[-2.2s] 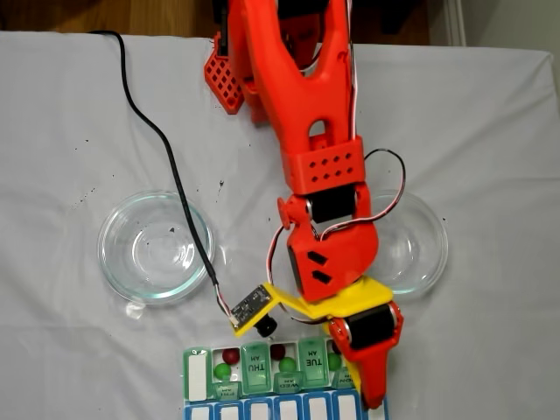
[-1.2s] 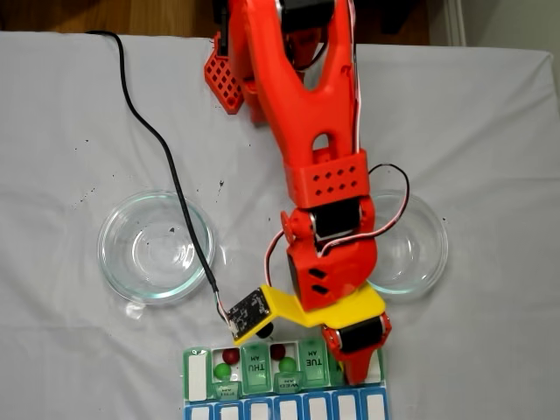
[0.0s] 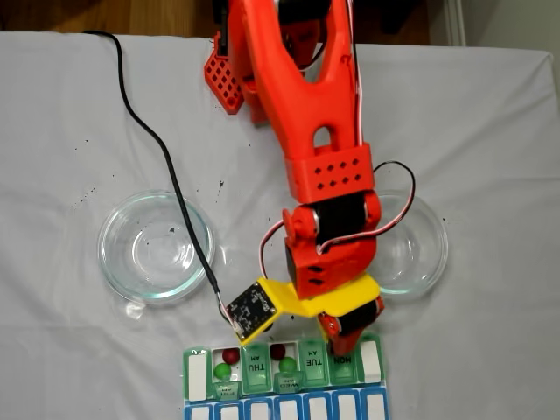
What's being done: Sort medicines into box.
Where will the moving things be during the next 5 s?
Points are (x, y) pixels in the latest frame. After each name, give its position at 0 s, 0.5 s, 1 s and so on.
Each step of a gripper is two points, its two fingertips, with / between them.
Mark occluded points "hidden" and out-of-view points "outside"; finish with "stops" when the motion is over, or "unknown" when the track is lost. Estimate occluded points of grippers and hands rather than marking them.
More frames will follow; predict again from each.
green WED pill box lid: (289, 382) (289, 382) (289, 382) (289, 382) (289, 382) (289, 382) (289, 382) (287, 373) (285, 367) stops
gripper: (337, 332)/(337, 332) (344, 327)/(344, 327) (303, 391)/(303, 391) (294, 406)/(294, 406) (293, 397)/(293, 397) (298, 393)/(298, 393) (299, 401)/(299, 401) (304, 387)/(304, 387) (302, 368)/(302, 368) (284, 362)/(284, 362) (276, 369)/(276, 369)

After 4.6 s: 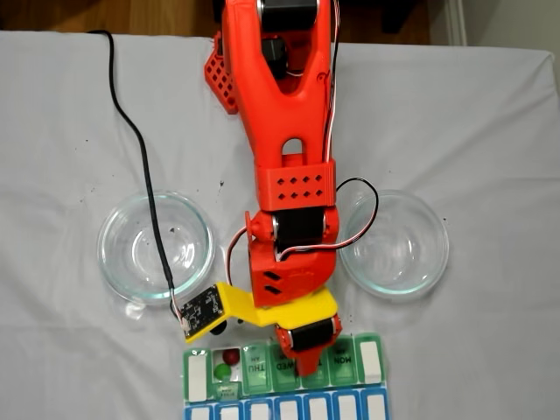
green FRI pill box lid: (227, 390) (227, 390) (227, 390) (227, 390) (227, 390) (227, 390) (227, 390) (227, 390) (227, 390) (227, 385) (227, 375)
gripper: (281, 364)/(281, 364) (276, 369)/(276, 369) (266, 381)/(266, 381) (273, 367)/(273, 367) (270, 416)/(270, 416) (287, 364)/(287, 364) (280, 340)/(280, 340) (259, 366)/(259, 366) (203, 416)/(203, 416) (219, 407)/(220, 407) (226, 385)/(226, 385)

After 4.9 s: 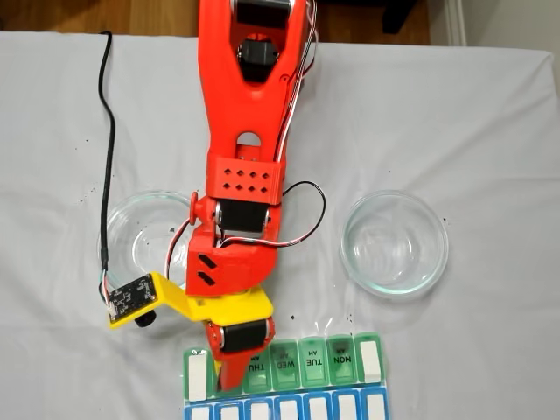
gripper: (226, 386)/(226, 386) (227, 375)/(227, 375) (236, 356)/(236, 356) (223, 344)/(223, 344) (225, 322)/(225, 322) (232, 300)/(232, 300) (258, 231)/(258, 231) (257, 183)/(257, 183) stops

